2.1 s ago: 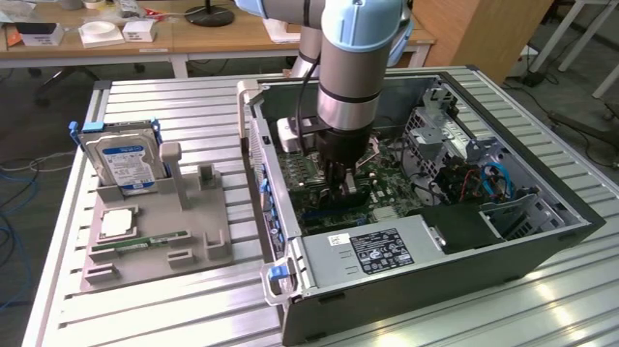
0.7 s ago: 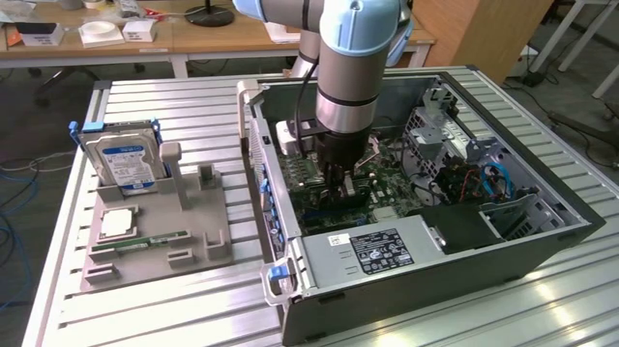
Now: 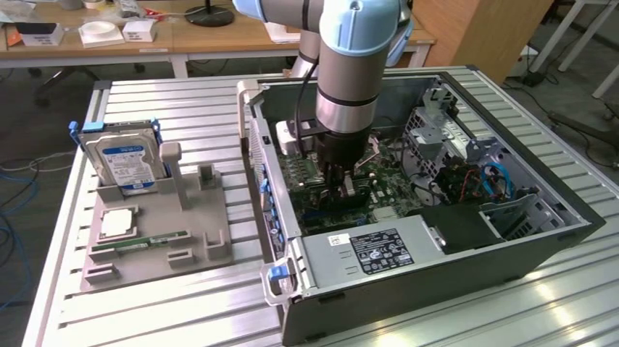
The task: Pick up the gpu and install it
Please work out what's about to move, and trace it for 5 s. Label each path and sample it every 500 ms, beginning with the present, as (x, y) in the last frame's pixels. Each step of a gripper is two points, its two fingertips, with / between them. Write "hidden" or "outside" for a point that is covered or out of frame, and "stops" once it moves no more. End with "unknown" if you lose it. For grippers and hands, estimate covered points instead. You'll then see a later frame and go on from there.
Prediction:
gripper: (330, 199)/(333, 206) (330, 198)/(333, 206) (330, 196)/(333, 204) (331, 195)/(334, 203) (331, 193)/(334, 201) (332, 190)/(335, 197) (333, 185)/(336, 193) (334, 181)/(337, 189) (335, 177)/(338, 185) (337, 178)/(338, 180) (337, 179)/(337, 179)

